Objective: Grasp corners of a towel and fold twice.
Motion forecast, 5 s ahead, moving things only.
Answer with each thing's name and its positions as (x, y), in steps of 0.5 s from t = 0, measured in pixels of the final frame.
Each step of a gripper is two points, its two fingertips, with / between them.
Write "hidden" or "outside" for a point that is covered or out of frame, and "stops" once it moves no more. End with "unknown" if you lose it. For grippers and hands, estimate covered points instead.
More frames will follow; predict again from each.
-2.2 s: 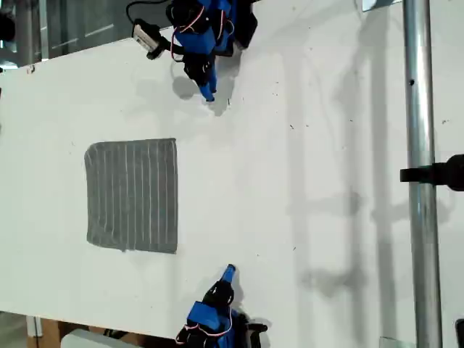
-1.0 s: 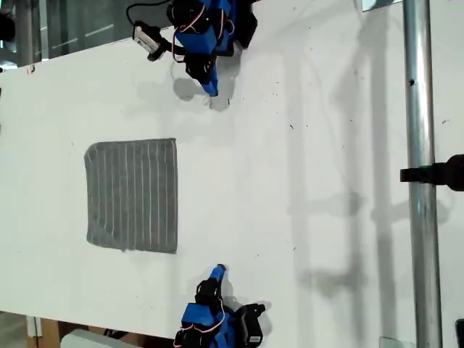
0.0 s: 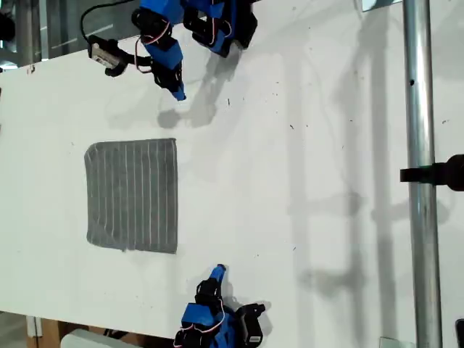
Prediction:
robot's left gripper: (221, 264)/(221, 264) (221, 264)/(221, 264) (221, 264)/(221, 264) (221, 264)/(221, 264) (221, 264)/(222, 264) (221, 264)/(222, 264) (222, 264)/(222, 264) (222, 264)/(222, 264) (208, 262)/(208, 262) (176, 250)/(175, 250) (161, 233)/(154, 247)
robot's right gripper: (179, 100)/(179, 100) (152, 129)/(152, 128) (144, 131)/(134, 109) (157, 140)/(147, 121) (162, 144)/(153, 127) (156, 146)/(146, 129) (160, 144)/(152, 129) (161, 143)/(160, 143) (162, 145)/(162, 145) (168, 148)/(168, 147) (172, 150)/(172, 150)

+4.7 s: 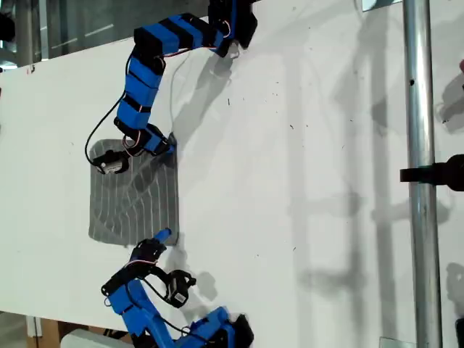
gray striped towel: (134, 191) (136, 191) (136, 191) (154, 193) (173, 195) (194, 195) (214, 196) (206, 196) (198, 197) stops
robot's left gripper: (164, 238)/(160, 247) (161, 240)/(155, 253) (171, 240)/(167, 251) (177, 238)/(176, 238) (208, 248)/(208, 249) (262, 258)/(262, 259) (226, 252)/(226, 253) (174, 251)/(174, 251) (170, 250)/(170, 250) (197, 252)/(197, 254) (204, 260)/(203, 271)
robot's right gripper: (172, 149)/(171, 149) (171, 150)/(171, 150) (169, 152)/(169, 151) (169, 151)/(169, 151) (207, 142)/(207, 142) (269, 130)/(269, 130) (225, 137)/(225, 137) (168, 141)/(168, 141) (167, 139)/(167, 139) (198, 137)/(198, 137) (196, 132)/(187, 113)

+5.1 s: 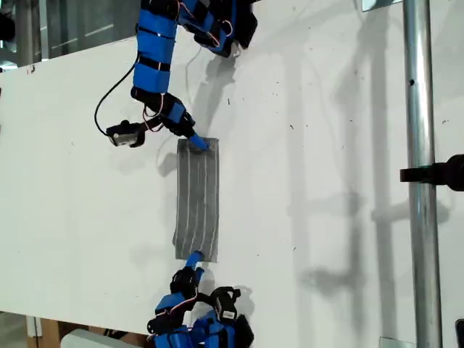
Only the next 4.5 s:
gray striped towel: (196, 199) (196, 199) (196, 199) (200, 180) (203, 161) (205, 152) (204, 165) (204, 172) stops
robot's left gripper: (199, 262)/(200, 274) (209, 261)/(209, 268) (231, 262)/(230, 263) (231, 264)/(231, 264) (231, 264)/(231, 265) (231, 264)/(231, 265) (232, 264)/(232, 264) (234, 262)/(234, 262) (229, 265)/(229, 266) (231, 266)/(231, 266)
robot's right gripper: (193, 128)/(184, 108) (196, 96)/(196, 71) (201, 127)/(208, 103) (197, 160)/(198, 156) (195, 99)/(195, 99) (190, 148)/(190, 147) (190, 186)/(192, 175) (152, 164)/(153, 163) (208, 95)/(208, 95) (214, 92)/(216, 86)

